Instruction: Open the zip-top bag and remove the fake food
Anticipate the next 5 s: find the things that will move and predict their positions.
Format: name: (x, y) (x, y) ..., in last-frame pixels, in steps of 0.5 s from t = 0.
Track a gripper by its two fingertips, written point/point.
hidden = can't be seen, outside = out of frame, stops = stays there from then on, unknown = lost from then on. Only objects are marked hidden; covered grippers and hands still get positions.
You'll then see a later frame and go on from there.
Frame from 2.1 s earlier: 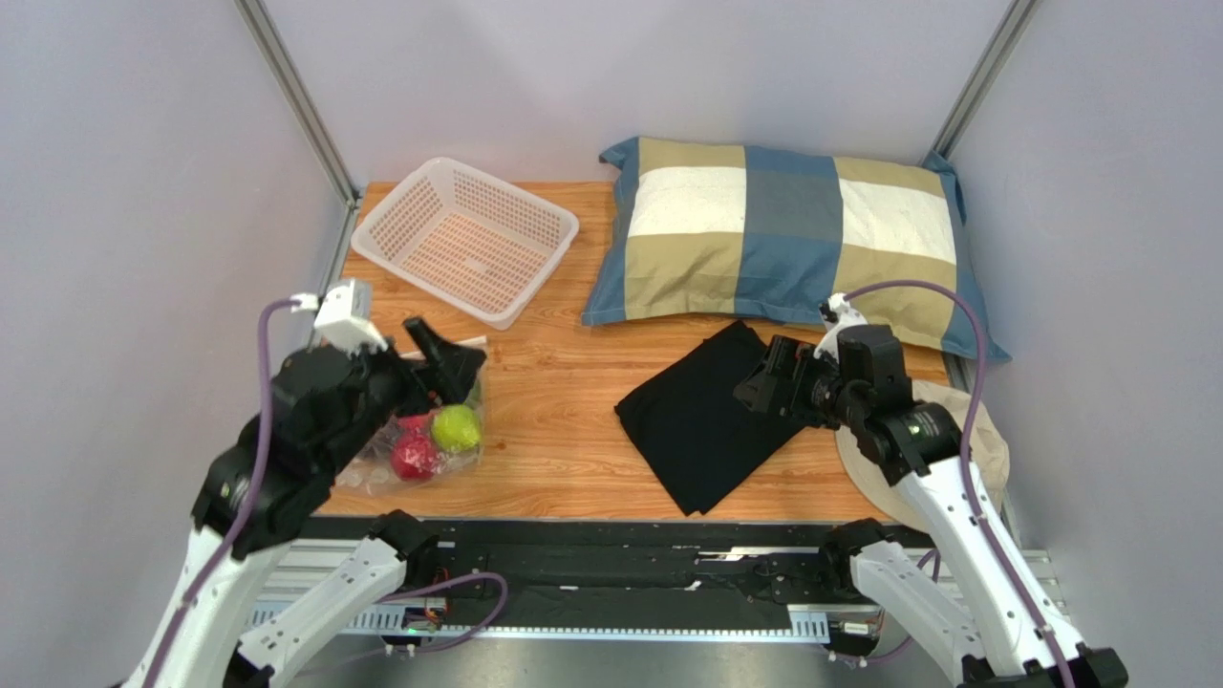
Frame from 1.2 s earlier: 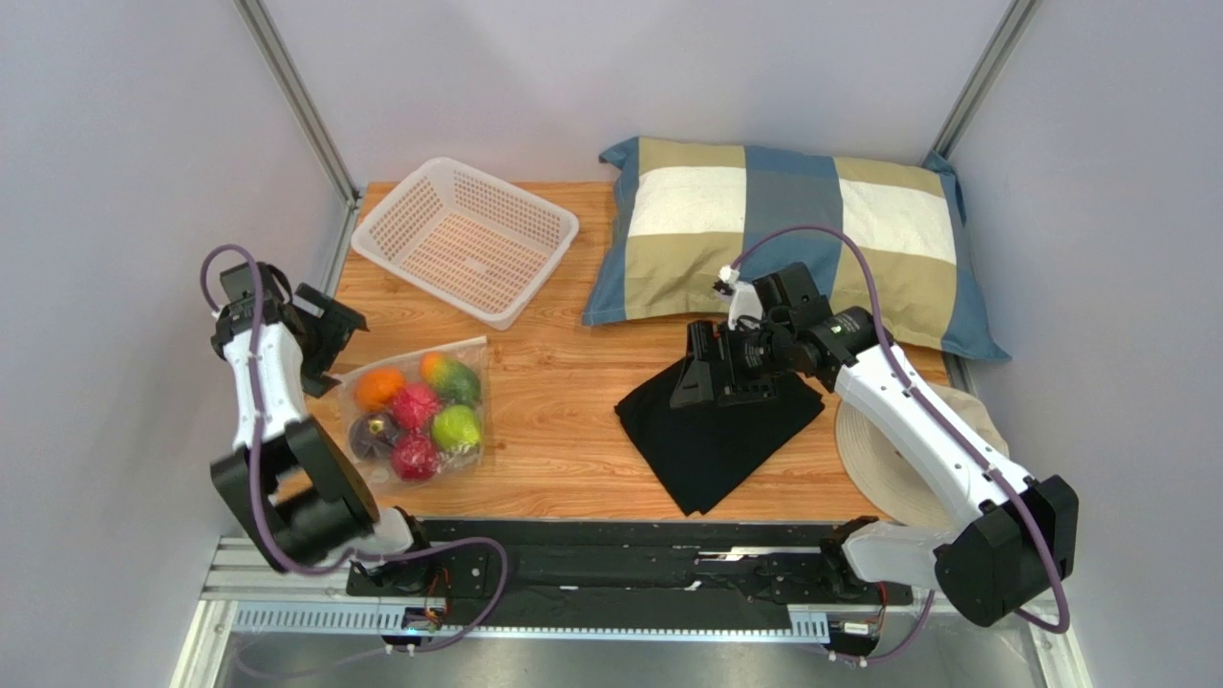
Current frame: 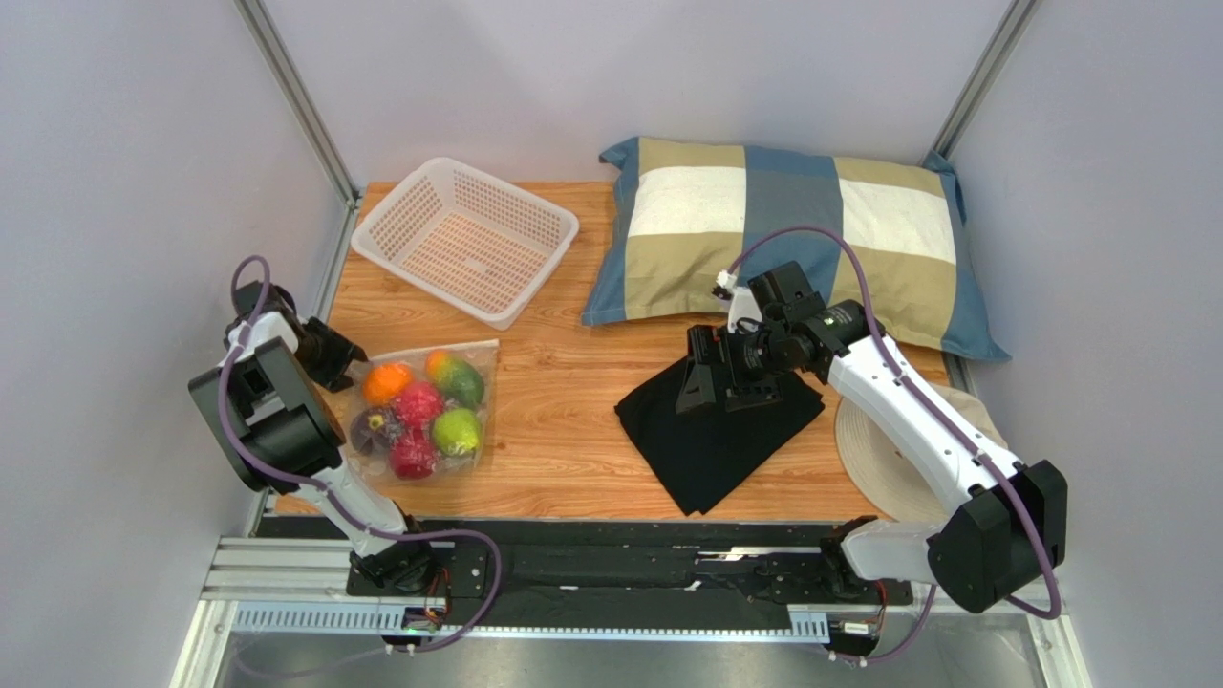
clear polka-dot zip-top bag: (419, 413) (415, 394) (461, 399) (485, 401) (488, 402) (502, 404) (507, 407) (512, 403) (510, 405) (512, 407) (536, 391)
green-orange mango: (455, 376) (461, 373) (504, 405) (525, 420) (527, 419) (538, 429) (543, 430) (554, 411) (552, 411) (549, 425) (536, 416)
red apple: (413, 455) (398, 447) (417, 432) (430, 419) (434, 418) (454, 416) (461, 423) (466, 429) (463, 435) (466, 430) (527, 395)
orange fruit: (388, 382) (394, 361) (453, 375) (481, 382) (483, 379) (487, 376) (474, 382) (475, 381) (472, 382) (472, 379) (535, 352)
light green pear: (457, 432) (447, 438) (464, 448) (474, 447) (476, 446) (490, 450) (497, 452) (510, 450) (508, 454) (505, 458) (532, 441)
pinkish-red fruit: (419, 403) (417, 396) (456, 405) (477, 409) (481, 408) (497, 405) (501, 405) (502, 402) (499, 406) (499, 409) (549, 383)
dark purple fruit: (375, 430) (363, 407) (404, 394) (424, 390) (428, 389) (447, 387) (444, 393) (435, 398) (432, 402) (435, 396) hidden
robot's left gripper: (357, 380)/(367, 364) (361, 326)/(361, 326) (444, 331)/(444, 331) (466, 334)/(466, 334) (467, 333)/(467, 333) (466, 338)/(467, 338) (477, 340)/(480, 340) (475, 337)/(475, 337) (476, 338)/(476, 338) (476, 323)/(485, 324) (504, 330)/(531, 346)
robot's right gripper: (678, 410)/(724, 408) (655, 387)/(700, 383) (551, 355)/(586, 335) (487, 343)/(505, 328) (481, 340)/(481, 340) (496, 341)/(496, 341) (494, 347)/(494, 347) (486, 327)/(507, 314) (490, 338)/(514, 320) (504, 338)/(504, 338) (544, 314)/(544, 314)

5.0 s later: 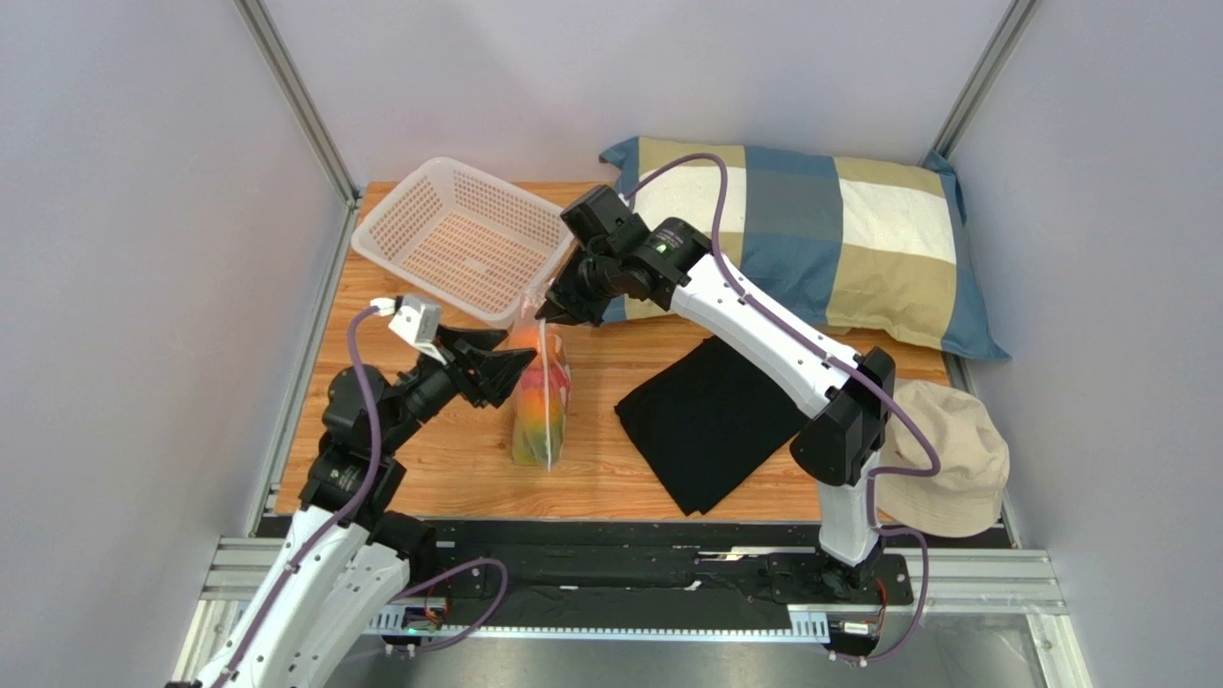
clear polka-dot zip-top bag: (539, 390) (537, 397) (554, 407) (576, 422) (576, 418) (575, 420) (576, 429) (575, 430) (560, 414) (544, 378) (531, 367)
green-orange mango: (535, 415) (531, 413) (537, 430) (553, 447) (555, 444) (556, 449) (557, 458) (557, 459) (544, 444) (529, 403) (519, 394)
red apple: (533, 392) (541, 392) (556, 407) (579, 426) (579, 418) (579, 418) (581, 428) (580, 429) (563, 413) (546, 378) (535, 373)
orange fruit: (541, 350) (550, 354) (578, 370) (606, 390) (608, 383) (605, 383) (605, 393) (604, 395) (580, 379) (549, 340) (521, 331)
light green pear: (535, 440) (529, 438) (537, 455) (557, 473) (557, 463) (559, 461) (560, 467) (558, 471) (545, 463) (535, 429) (533, 418)
pinkish-red fruit: (554, 380) (554, 388) (579, 401) (605, 424) (600, 414) (598, 414) (599, 422) (596, 423) (580, 410) (561, 378) (546, 364)
robot's left gripper: (507, 331)/(534, 346) (540, 345)/(540, 345) (562, 367)/(562, 367) (584, 381)/(584, 381) (580, 374)/(580, 374) (585, 325)/(598, 333) (599, 340)/(610, 349) (607, 346)/(607, 346) (557, 388)/(557, 388) (516, 455)/(516, 455) (532, 444)/(532, 444)
robot's right gripper: (542, 315)/(542, 315) (538, 315)/(550, 327) (624, 386)/(662, 369) (598, 372)/(606, 332) (591, 347)/(591, 347) (586, 356)/(586, 356) (589, 374)/(589, 374) (589, 378)/(589, 378) (560, 363)/(560, 363) (539, 306)/(539, 306) (533, 288)/(562, 294)

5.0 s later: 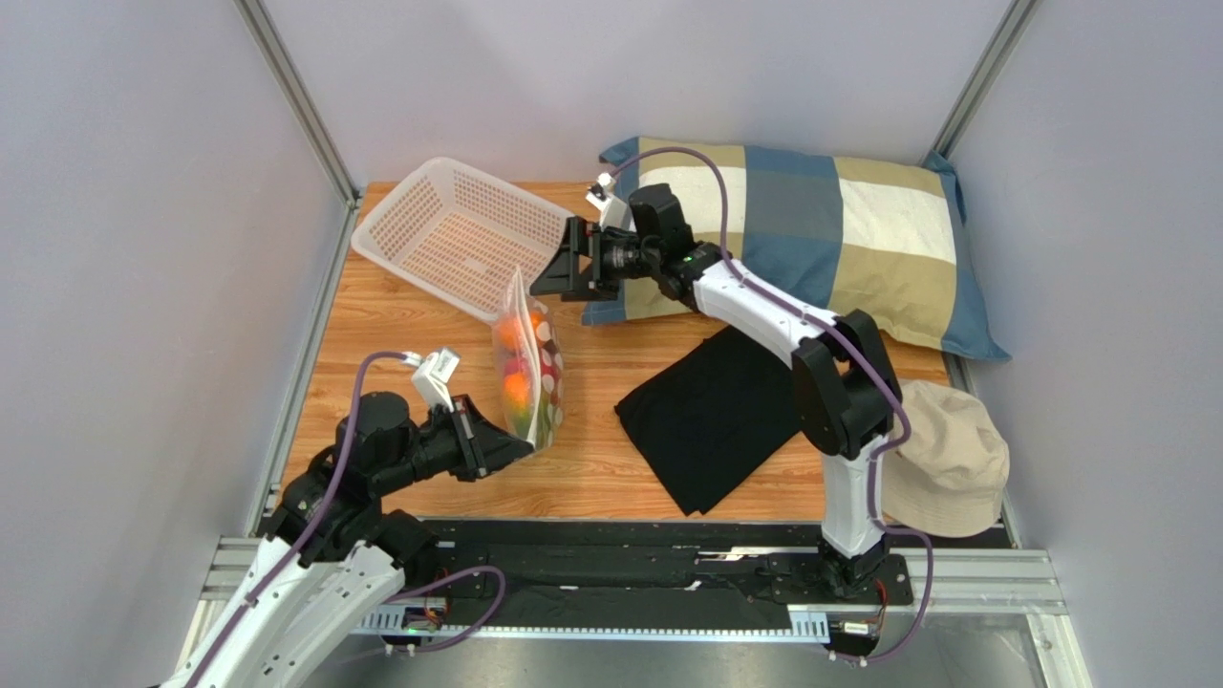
clear polka-dot zip-top bag: (529, 367) (568, 374) (577, 361) (575, 363) (574, 364) (561, 378) (553, 387) (556, 406) (559, 416) stops
green-orange mango: (518, 394) (553, 392) (562, 388) (560, 390) (559, 391) (553, 405) (547, 416) (541, 433) (534, 447) stops
red apple: (533, 373) (566, 370) (569, 365) (568, 367) (567, 367) (558, 369) (556, 387) (568, 403) stops
orange fruit: (518, 331) (585, 340) (588, 333) (587, 333) (585, 333) (566, 334) (566, 349) (555, 364) (541, 376) stops
light green pear: (533, 419) (541, 407) (546, 400) (545, 401) (545, 403) (554, 425) (547, 439) (569, 450) (583, 458) stops
pinkish-red fruit: (545, 363) (581, 372) (583, 367) (581, 369) (580, 370) (575, 378) (579, 391) (587, 403) (592, 408) stops
robot's left gripper: (532, 444)/(532, 444) (544, 431)/(544, 431) (556, 427)/(556, 427) (555, 427)/(555, 427) (555, 427)/(555, 427) (535, 373)/(562, 373) (518, 371)/(518, 371) (499, 402)/(499, 402) (491, 383)/(506, 380) (514, 421)/(533, 407) (511, 441)/(540, 417)
robot's right gripper: (533, 288)/(562, 294) (593, 313)/(624, 320) (627, 353)/(653, 369) (611, 330)/(634, 346) (610, 344)/(617, 349) (568, 345)/(568, 345) (576, 363)/(576, 363) (581, 369)/(581, 369) (551, 381)/(551, 381) stops

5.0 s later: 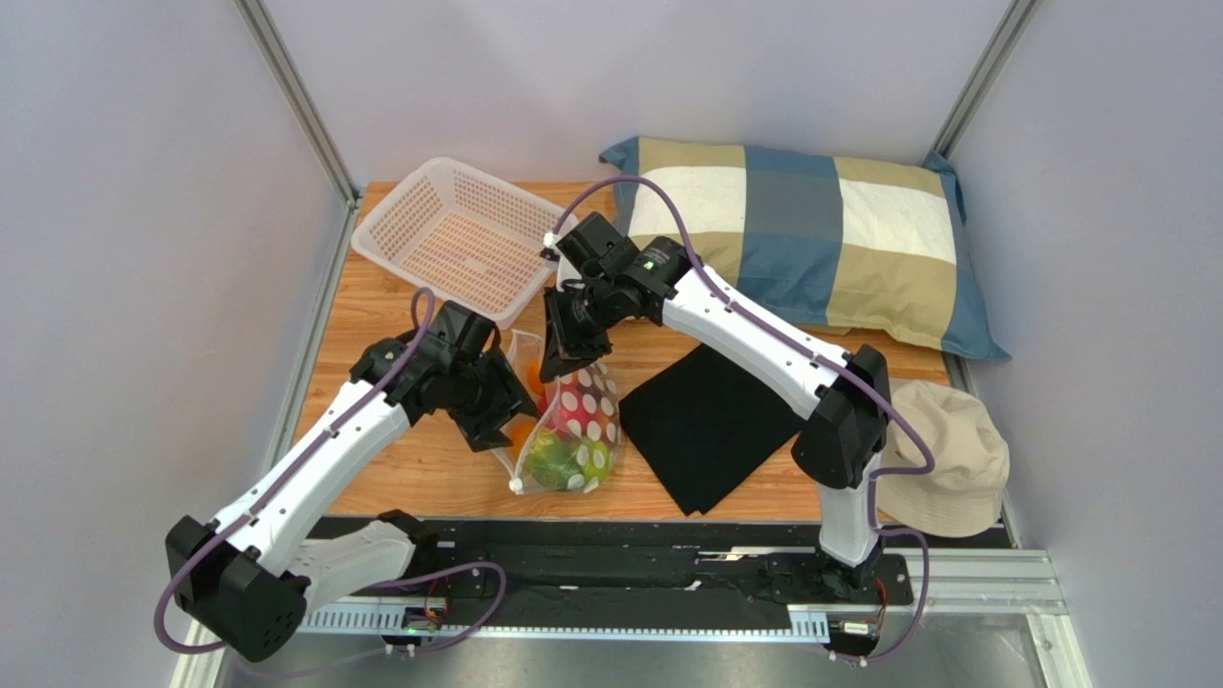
clear polka-dot zip-top bag: (562, 419) (568, 424) (575, 430) (575, 430) (584, 428) (582, 431) (581, 430) (568, 407) stops
green-orange mango: (541, 451) (545, 455) (554, 459) (554, 459) (560, 449) (547, 423) (506, 386) (499, 235) (497, 258) (514, 279) (514, 279)
light green pear: (589, 459) (592, 459) (600, 462) (602, 462) (611, 455) (620, 455) (617, 455) (604, 447) stops
robot's left gripper: (511, 439)/(540, 416) (517, 454)/(548, 429) (532, 442)/(544, 433) (534, 458)/(570, 432) (556, 461)/(587, 440) (541, 425)/(565, 417) (490, 367)/(514, 363) (486, 233)/(510, 221) (482, 262)/(511, 250) (475, 291)/(500, 281) (551, 405)/(551, 405)
robot's right gripper: (544, 378)/(544, 378) (538, 382)/(538, 382) (543, 392)/(543, 392) (544, 391)/(544, 391) (559, 393)/(559, 393) (560, 402)/(560, 402) (572, 396)/(572, 396) (560, 373)/(560, 373) (572, 376)/(572, 376) (580, 376)/(580, 376) (567, 373)/(567, 373)

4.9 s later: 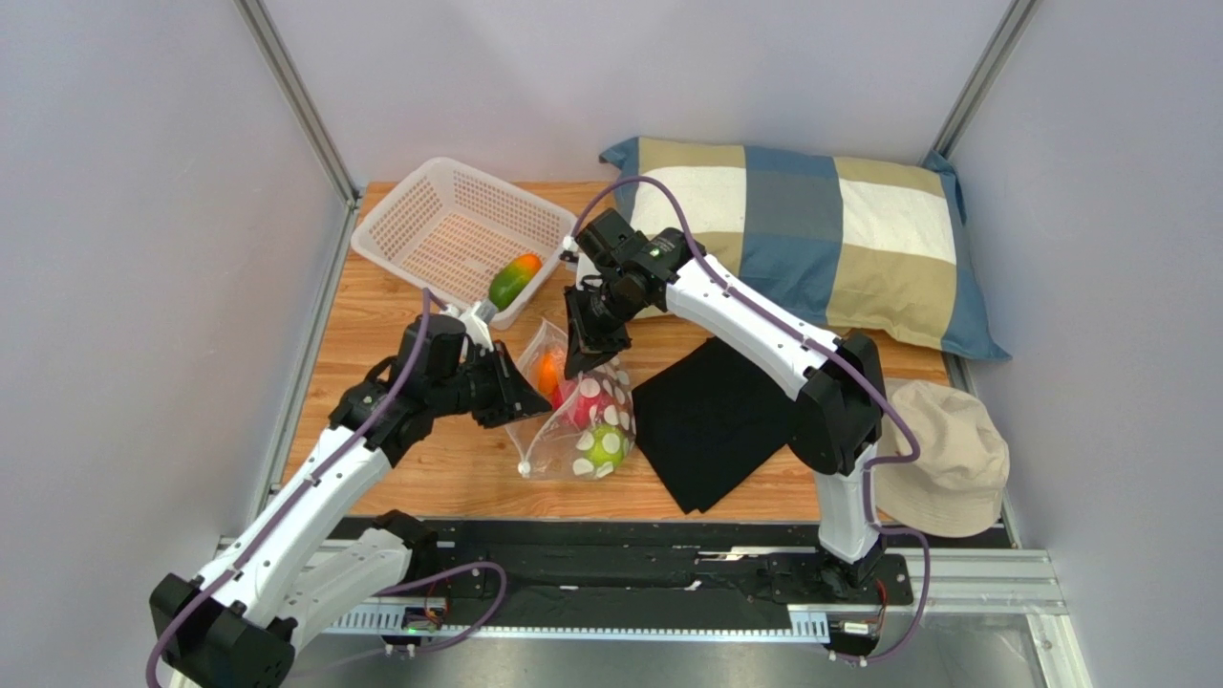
red apple: (579, 401) (577, 403) (580, 402) (590, 383) (564, 409) (552, 426) (550, 435) (528, 394) (498, 324) (479, 272) (478, 281)
orange fruit: (552, 373) hidden hidden hidden (577, 380) (579, 389) (582, 397) (564, 398) (559, 400) (562, 390) (562, 384)
light green pear: (602, 447) (594, 449) (596, 444) (601, 422) (586, 450) (587, 461) (594, 461) (604, 462) (604, 459) (603, 453) (600, 449)
pinkish-red fruit: (604, 405) (602, 401) (610, 396) (617, 380) (603, 413) (607, 422) (615, 422) (619, 423) (617, 418) stops
dark purple fruit: (610, 388) (604, 382) (615, 376) (626, 359) (613, 381) (614, 390) (619, 392) (621, 396) (621, 395) (619, 387) (619, 383)
robot's left gripper: (550, 404)/(550, 404) (546, 410)/(574, 395) (560, 407)/(591, 391) (571, 387)/(574, 386) (533, 401)/(571, 388) (531, 416)/(569, 399) (550, 433)/(579, 420) (525, 397)/(556, 391) (476, 301)/(508, 280) (462, 275)/(494, 253) (452, 290)/(491, 267)
robot's right gripper: (569, 374)/(569, 374) (549, 363)/(549, 363) (558, 362)/(558, 362) (565, 367)/(565, 367) (551, 365)/(551, 365) (538, 378)/(538, 378) (550, 390)/(550, 390) (573, 392)/(573, 392) (589, 392)/(589, 392) (588, 374)/(588, 374) (591, 370)/(591, 370)

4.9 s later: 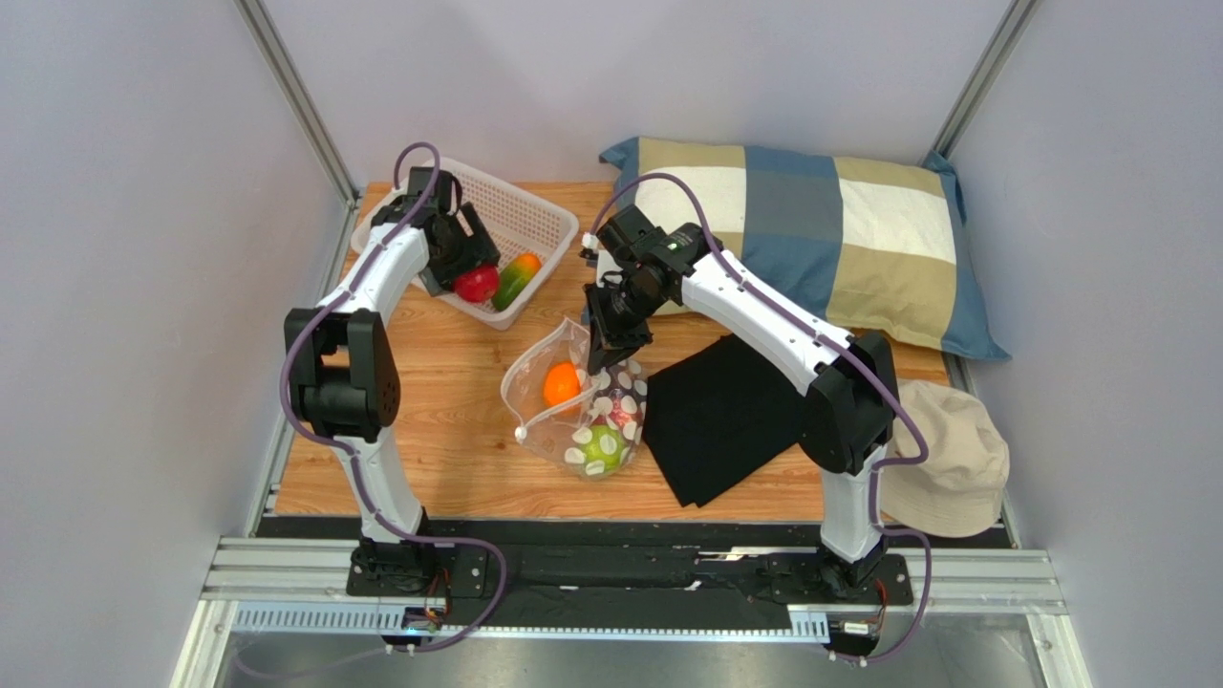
clear polka-dot zip-top bag: (577, 401) (577, 400) (577, 404) (575, 407) (571, 408) (574, 400) (579, 393) (580, 397) (560, 415) (547, 432) (556, 421)
orange fruit: (562, 384) (562, 383) (574, 386) (585, 388) (588, 386) (593, 375) (574, 369) (560, 372) (571, 395) (554, 422) (560, 415)
light green pear: (600, 449) (600, 448) (601, 449) (598, 451) (588, 450) (588, 438) (599, 425) (604, 425) (585, 453) (549, 470) (552, 461)
pinkish-red fruit: (617, 411) (617, 410) (617, 411) (615, 414) (611, 418) (614, 409) (616, 394) (615, 391) (602, 411) (574, 445) (584, 438)
dark purple fruit: (619, 384) (619, 381) (619, 381) (619, 382) (620, 384) (623, 377) (620, 371) (617, 374) (604, 388) (591, 405) (602, 400)
robot's left gripper: (455, 288)/(493, 264) (463, 285)/(480, 276) (553, 388)/(555, 387) (545, 404)/(569, 400) (539, 391)/(569, 388) (548, 373)/(576, 373) (552, 360)/(552, 360) (537, 392)/(551, 392) (526, 387)/(552, 385) (504, 407)/(547, 404) (534, 394)/(547, 393)
robot's right gripper: (592, 371)/(592, 371) (590, 369)/(590, 369) (572, 371)/(572, 371) (554, 372)/(554, 372) (546, 367)/(546, 367) (547, 375)/(547, 375) (564, 382)/(564, 382) (574, 381)/(574, 381) (538, 390)/(538, 390) (523, 391)/(523, 391) (536, 390)/(536, 390)

